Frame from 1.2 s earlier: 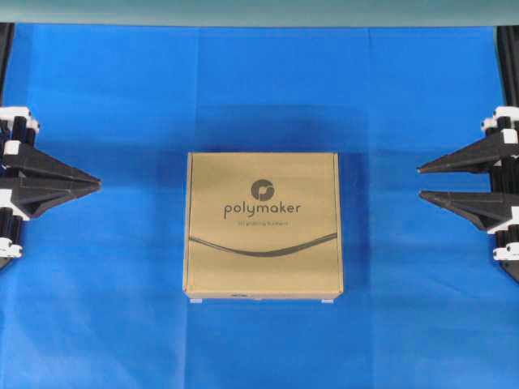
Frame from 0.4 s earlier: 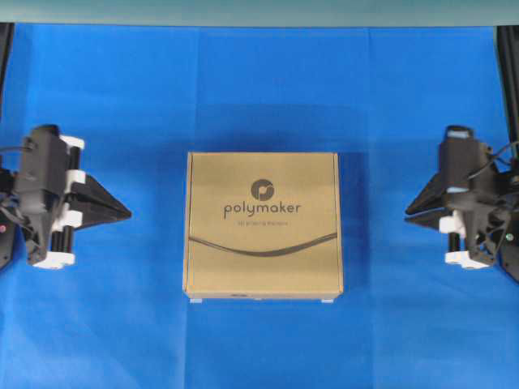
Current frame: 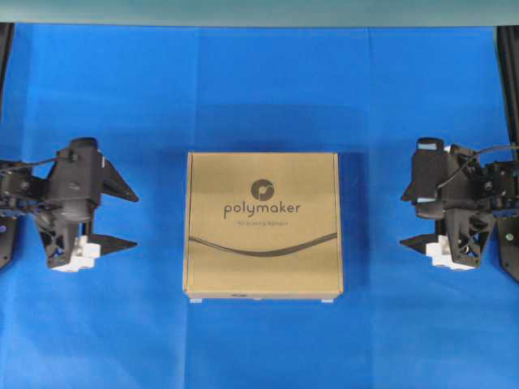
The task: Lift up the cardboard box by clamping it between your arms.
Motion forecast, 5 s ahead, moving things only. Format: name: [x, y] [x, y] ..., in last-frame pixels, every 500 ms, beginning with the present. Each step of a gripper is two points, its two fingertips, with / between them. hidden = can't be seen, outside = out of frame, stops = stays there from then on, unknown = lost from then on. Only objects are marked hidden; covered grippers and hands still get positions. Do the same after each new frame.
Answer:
brown Polymaker cardboard box: [263, 225] [263, 225] [263, 225] [263, 225] [264, 225] [265, 204] [265, 184] [267, 184] [270, 185] [269, 206] [264, 216]
left gripper: [138, 199]/[136, 244] [161, 199]/[162, 242] [182, 199]/[181, 242] [187, 199]/[185, 242] [188, 199]/[186, 242] [175, 173]/[172, 222] [161, 147]/[157, 201] [164, 146]/[160, 200] [168, 146]/[164, 200] [182, 176]/[179, 223] [187, 188]/[184, 232]
right gripper: [401, 199]/[399, 242] [378, 201]/[379, 242] [347, 202]/[348, 244] [340, 202]/[342, 245] [341, 202]/[344, 246] [357, 178]/[360, 227] [373, 154]/[377, 209] [375, 154]/[378, 209] [376, 155]/[379, 210] [358, 184]/[361, 230] [345, 197]/[346, 240]

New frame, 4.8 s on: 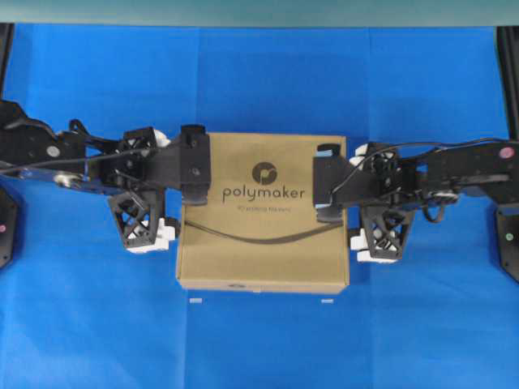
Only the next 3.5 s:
left gripper: [185, 184]/[182, 229] [191, 195]/[188, 238] [192, 194]/[189, 237] [189, 191]/[187, 234] [180, 189]/[179, 231] [168, 186]/[168, 228] [149, 179]/[150, 224] [138, 173]/[138, 221]
right gripper: [346, 194]/[347, 237] [342, 202]/[343, 245] [344, 202]/[344, 245] [345, 201]/[345, 243] [342, 197]/[342, 240] [356, 193]/[354, 234] [381, 182]/[378, 221] [408, 171]/[406, 213]

